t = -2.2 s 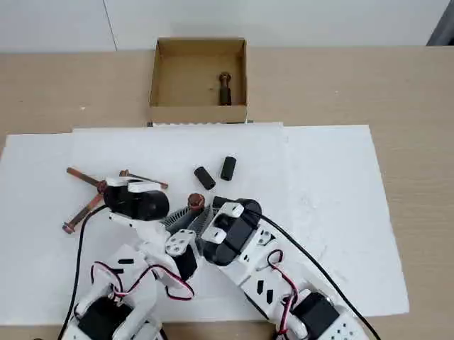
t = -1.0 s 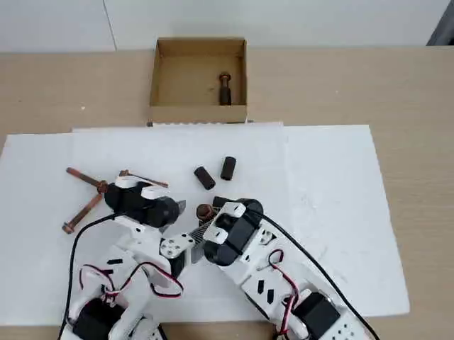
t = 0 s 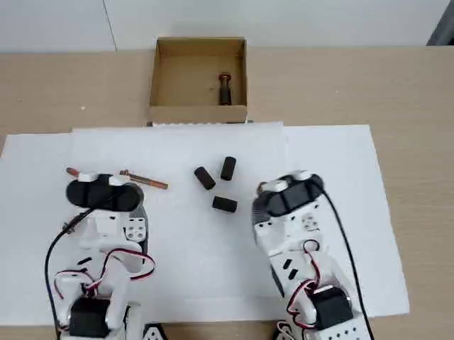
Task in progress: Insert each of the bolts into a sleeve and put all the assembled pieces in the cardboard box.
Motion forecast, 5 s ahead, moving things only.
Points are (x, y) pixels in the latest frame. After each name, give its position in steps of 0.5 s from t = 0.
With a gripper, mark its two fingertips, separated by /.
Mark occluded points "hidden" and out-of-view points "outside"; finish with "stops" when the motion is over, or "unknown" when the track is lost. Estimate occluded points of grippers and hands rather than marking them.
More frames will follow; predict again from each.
copper bolt: (265, 195) (249, 142) (234, 90) (221, 48) hidden hidden hidden hidden (188, 102) stops
black sleeve: hidden hidden hidden (221, 52) hidden hidden hidden hidden (194, 104) stops
left gripper: (133, 190)/(140, 193) (133, 194)/(139, 196) (133, 197)/(139, 200) stops
right gripper: (255, 202)/(272, 196) (241, 151)/(257, 145) (226, 99)/(242, 94) (210, 66)/(225, 59) (187, 106)/(199, 94) (184, 108)/(200, 92) (184, 96)/(201, 82) (205, 108)/(225, 97) (218, 125)/(240, 118) (220, 149)/(241, 147) (216, 160)/(238, 158)

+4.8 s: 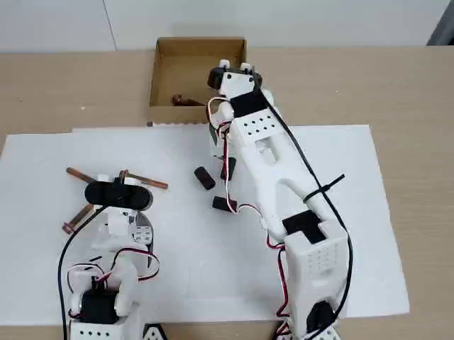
black sleeve: (228, 168) (228, 168) (226, 169) (224, 163) (236, 145) (267, 137) (295, 143) (319, 140) (325, 135) (328, 132) (328, 132)
left gripper: (133, 200)/(139, 203) (133, 200)/(139, 203) (133, 200)/(139, 203) (133, 200)/(139, 203) (130, 200)/(136, 202) (121, 194)/(127, 195) (109, 175)/(117, 174) (113, 164)/(123, 157) (117, 175)/(129, 169) (121, 184)/(136, 175) (124, 186)/(142, 174)
right gripper: (217, 158)/(238, 156) (215, 164)/(237, 162) (215, 168)/(234, 166) (217, 162)/(232, 160) (228, 144)/(244, 143) (259, 135)/(276, 136) (287, 140)/(304, 143) (311, 135)/(327, 142) (317, 130)/(334, 137) (321, 127)/(338, 135) (321, 127)/(338, 135)

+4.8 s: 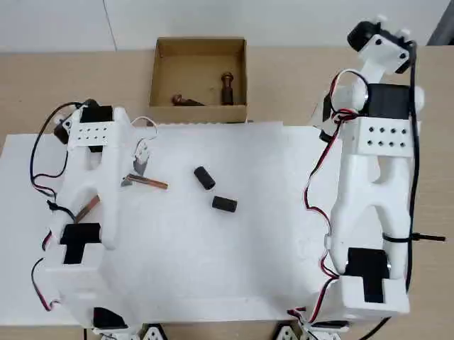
copper bolt: (143, 180) (143, 180) (143, 181) (143, 181) (162, 157) (154, 136) (156, 167) (157, 187) (154, 189) (165, 193) (178, 196)
black sleeve: (328, 132) (328, 132) (328, 132) hidden (343, 109) (331, 185) (300, 200) (282, 209) hidden hidden hidden
left gripper: (123, 186)/(141, 175) (126, 185)/(143, 174) (124, 187)/(140, 176) (127, 181)/(139, 174) (151, 147)/(162, 142) (146, 132)/(161, 132) (147, 163)/(162, 163) (145, 181)/(160, 180) (139, 182)/(154, 176) (148, 184)/(164, 177) (162, 186)/(178, 180)
right gripper: (321, 127)/(338, 135) (321, 127)/(338, 135) (321, 127)/(338, 135) (328, 107)/(346, 113) (329, 111)/(357, 116) (318, 187)/(344, 188) (289, 201)/(311, 198) (257, 212)/(276, 206) (221, 220)/(237, 211) (209, 224)/(224, 213) (202, 226)/(217, 215)

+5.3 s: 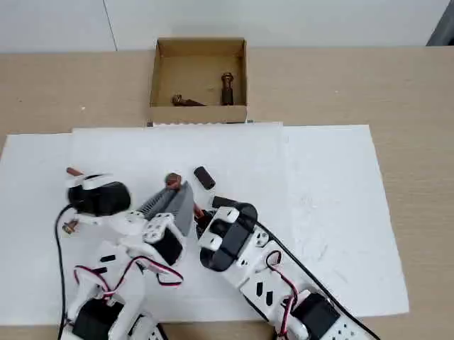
copper bolt: (187, 198) (198, 212) (198, 215) (201, 217) (225, 204) (250, 188) hidden (214, 81) hidden hidden hidden
black sleeve: (205, 222) hidden hidden hidden hidden (250, 192) hidden (215, 87) hidden hidden hidden
left gripper: (170, 188)/(187, 182) (187, 205)/(204, 203) (187, 208)/(210, 208) (178, 197)/(214, 201) (155, 192)/(177, 195) (131, 193)/(137, 195) (128, 201)/(134, 203) stops
right gripper: (198, 227)/(212, 216) (199, 231)/(213, 220) (199, 231)/(213, 220) (200, 232)/(214, 220) (220, 214)/(236, 205) (240, 193)/(259, 187) (226, 159)/(243, 152) (208, 93)/(223, 86) stops

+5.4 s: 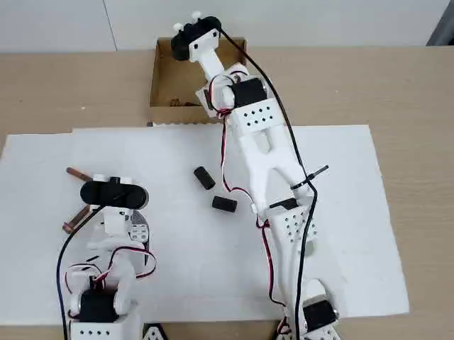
right gripper: (206, 95)/(226, 87) (208, 118)/(227, 108) (210, 141)/(228, 129) (213, 167)/(228, 152) (216, 189)/(227, 172) (219, 208)/(227, 190) (221, 211)/(226, 196) (220, 204)/(226, 190) (218, 195)/(225, 181) (216, 186)/(224, 172) (282, 162)/(297, 157)

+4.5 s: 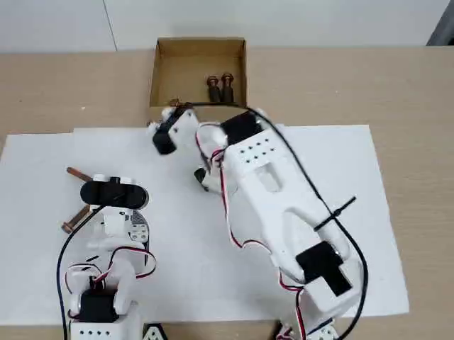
left gripper: (128, 201)/(134, 203) (126, 201)/(133, 203) (104, 195)/(111, 197) (75, 179)/(83, 180) (63, 171)/(73, 170) (70, 184)/(81, 175) (76, 190)/(87, 177) (83, 192)/(92, 179) (85, 192)/(94, 181) stops
right gripper: (216, 186)/(224, 172) (282, 162)/(297, 157) (327, 171)/(344, 172) (345, 192)/(363, 196) (355, 199)/(373, 204) (359, 190)/(377, 196) (361, 184)/(379, 190) (359, 187)/(377, 192) stops

